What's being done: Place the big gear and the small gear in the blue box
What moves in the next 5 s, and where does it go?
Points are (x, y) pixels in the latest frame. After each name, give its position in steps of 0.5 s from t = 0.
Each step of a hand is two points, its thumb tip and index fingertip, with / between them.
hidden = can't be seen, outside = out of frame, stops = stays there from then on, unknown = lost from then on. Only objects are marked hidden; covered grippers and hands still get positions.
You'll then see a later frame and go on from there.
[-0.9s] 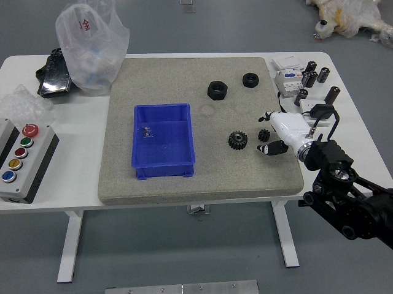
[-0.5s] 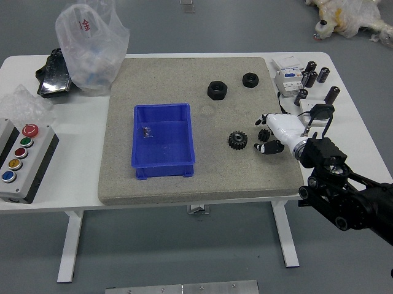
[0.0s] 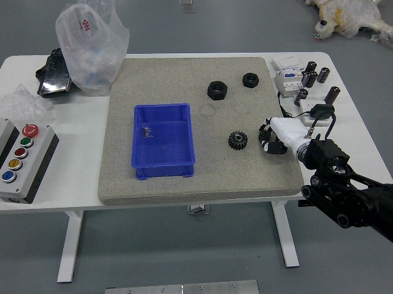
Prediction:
small black gear: (264, 135) (245, 122) (188, 129) (168, 149) (163, 157) (161, 159) stops
big black gear: (238, 140) (238, 140) hidden hidden hidden (238, 140) (238, 140) (236, 141) (196, 127) (160, 141) (170, 149)
white and black robot hand: (263, 145)/(260, 129) (244, 130)/(240, 115) (189, 138)/(182, 121) (175, 151)/(164, 128) (206, 139)/(204, 111) (236, 143)/(238, 115) (228, 156)/(232, 130) (228, 151)/(228, 133) (191, 140)/(187, 118) (157, 155)/(147, 132) (157, 162)/(149, 134)

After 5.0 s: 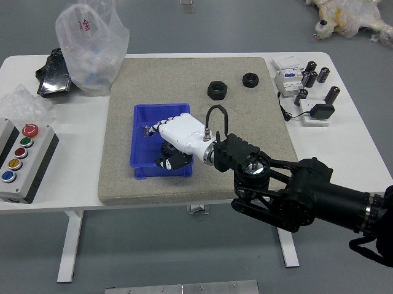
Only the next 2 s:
white and black robot hand: (157, 162)/(149, 134) (170, 121)/(173, 89) (246, 89)/(252, 67) (305, 81)/(304, 62) (335, 75)/(328, 59)

